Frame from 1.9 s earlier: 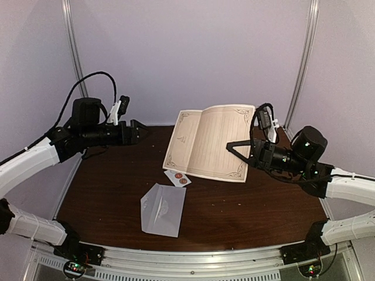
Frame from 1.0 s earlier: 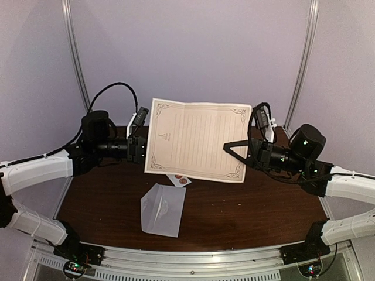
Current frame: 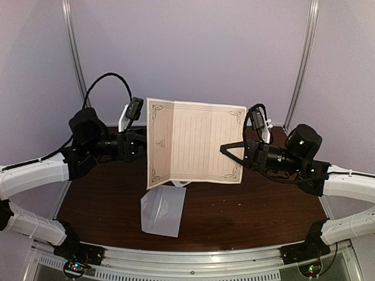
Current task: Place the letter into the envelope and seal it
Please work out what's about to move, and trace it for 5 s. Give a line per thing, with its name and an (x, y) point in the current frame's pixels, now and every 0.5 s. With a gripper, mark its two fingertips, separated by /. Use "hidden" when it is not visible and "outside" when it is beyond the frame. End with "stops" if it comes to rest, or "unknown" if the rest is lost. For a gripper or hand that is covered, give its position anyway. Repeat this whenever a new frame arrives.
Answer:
cream letter sheet: (194, 143) (197, 146) (199, 147) (199, 151) (199, 154) (200, 163) (203, 177) (206, 188) (207, 186) (211, 180) (212, 179)
robot's left gripper: (168, 140)/(161, 145) (175, 145)/(168, 150) (176, 146)/(172, 148) (176, 147)/(175, 148) (176, 149)/(176, 149) (181, 171)/(181, 171) (184, 182)/(184, 182) (184, 181)/(184, 185) (179, 188)/(179, 188) (176, 193)/(176, 195) (179, 184)/(178, 191)
robot's right gripper: (221, 148)/(221, 148) (217, 151)/(217, 151) (217, 151)/(217, 151) (216, 152)/(216, 152) (220, 149)/(220, 146) (218, 129)/(226, 122) (193, 160)/(197, 153) (194, 159)/(194, 159) (197, 155)/(197, 155) (202, 151)/(202, 151) (202, 152)/(202, 152)

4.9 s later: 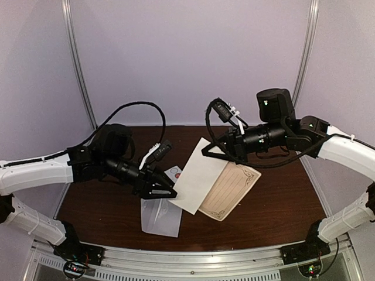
cream letter sheet: (212, 180) (212, 178) (204, 168) (196, 150) (195, 142) (194, 143) (188, 146) (186, 148) (188, 147) (189, 147) (189, 151)
robot's left gripper: (176, 188)/(176, 195) (191, 173)/(191, 177) (182, 168)/(182, 168) (173, 152)/(173, 152) (172, 142)/(172, 142) (174, 142)/(174, 142) (177, 146)/(177, 146) (177, 147)/(177, 147) (178, 149)/(178, 149) (175, 143)/(176, 150) (179, 146)/(180, 153)
robot's right gripper: (203, 152)/(203, 152) (200, 155)/(200, 155) (208, 138)/(218, 132) (240, 119)/(254, 123) (226, 147)/(236, 147) (213, 155)/(218, 150) (203, 154)/(206, 149) (203, 147)/(203, 144) (194, 149)/(194, 148) (195, 148)/(195, 148) (195, 152)/(195, 152)

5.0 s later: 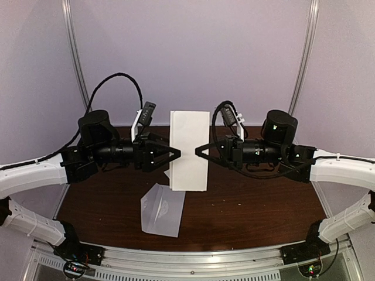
cream letter sheet: (189, 151) (187, 145) (180, 133) (183, 145) (185, 156) (184, 160) (172, 156) (145, 142) (131, 137) (133, 139) (135, 142)
robot's left gripper: (178, 145)/(180, 153) (180, 148)/(180, 148) (174, 138)/(174, 138) (176, 150)/(176, 150) (177, 160)/(177, 160) (177, 165)/(177, 165) (170, 161)/(170, 161) (133, 145)/(133, 145) (127, 140)/(127, 140) (129, 142)/(129, 142) (131, 145)/(131, 145)
robot's right gripper: (195, 152)/(195, 152) (195, 154)/(195, 152) (196, 168)/(196, 168) (196, 152)/(197, 150) (198, 136)/(199, 134) (202, 126)/(202, 125) (203, 128)/(209, 127) (196, 185)/(206, 183) (165, 211)/(176, 208) (159, 227)/(170, 224) (170, 230)/(181, 227)

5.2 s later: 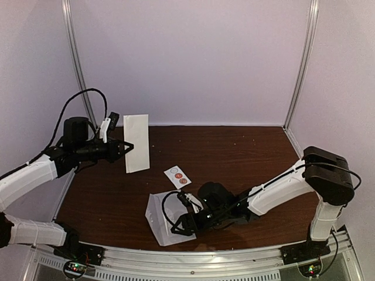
cream letter sheet: (137, 143) (146, 175) (151, 203) (146, 213) (146, 215) (147, 216) (149, 217) (149, 218) (150, 219) stops
robot's left gripper: (132, 146)/(132, 146) (140, 174)/(140, 174) (147, 202)/(147, 202) (141, 212)/(141, 212) (142, 215)/(142, 215) (142, 216)/(142, 216) (143, 217)/(143, 217) (143, 219)/(143, 219) (145, 218)/(145, 218) (147, 219)/(147, 219) (148, 220)/(148, 220)
robot's right gripper: (172, 231)/(183, 228) (178, 211)/(191, 207) (186, 208)/(200, 205) (184, 211)/(199, 209) (182, 215)/(196, 215) (179, 219)/(192, 218) (177, 221)/(190, 220) (176, 222)/(189, 221) stops

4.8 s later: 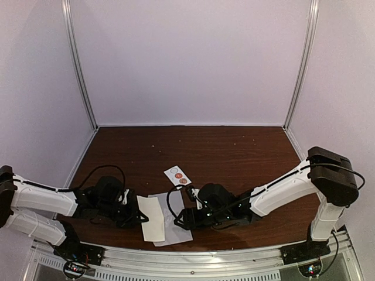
cream letter sheet: (152, 219) (153, 219) (155, 220) (157, 220) (160, 219) (161, 214) (159, 214) (157, 214) (157, 214) (160, 214) (163, 214)
pale grey envelope: (166, 218) (166, 218) (165, 218) (164, 218) (164, 218) (163, 214) stops
robot's left gripper: (148, 219)/(148, 219) (149, 220)/(149, 220) (150, 222)/(150, 222) (152, 221)/(152, 221) (156, 220)/(156, 220) (158, 216)/(160, 215) (146, 209)/(159, 206) (144, 211)/(155, 210) (144, 212)/(152, 212) (149, 212)/(152, 212) (153, 211)/(154, 211)
robot's right gripper: (174, 223)/(188, 222) (174, 223)/(188, 222) (173, 223)/(186, 222) (172, 223)/(185, 222) (172, 223)/(185, 222) (173, 222)/(186, 221) (181, 211)/(196, 210) (180, 217)/(195, 216) (176, 219)/(188, 218) (174, 218)/(182, 218) (173, 217)/(181, 217)

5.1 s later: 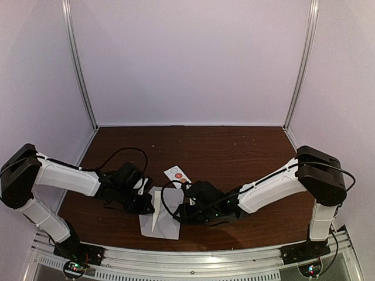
robot's left gripper: (154, 211)/(154, 211) (156, 210)/(157, 210) (156, 209)/(158, 209) (153, 212)/(156, 212) (156, 213)/(159, 213) (158, 213)/(160, 213) (150, 175)/(160, 175) (146, 150)/(156, 150) (147, 149)/(156, 151) (148, 153)/(157, 154) (149, 154)/(158, 155)
robot's right gripper: (173, 217)/(181, 217) (173, 217)/(181, 217) (172, 216)/(181, 216) (174, 217)/(186, 217) (172, 216)/(182, 217) (172, 216)/(182, 216) (177, 198)/(190, 198) (187, 172)/(199, 172) (175, 172)/(186, 171) (176, 175)/(186, 174) (181, 180)/(191, 180)

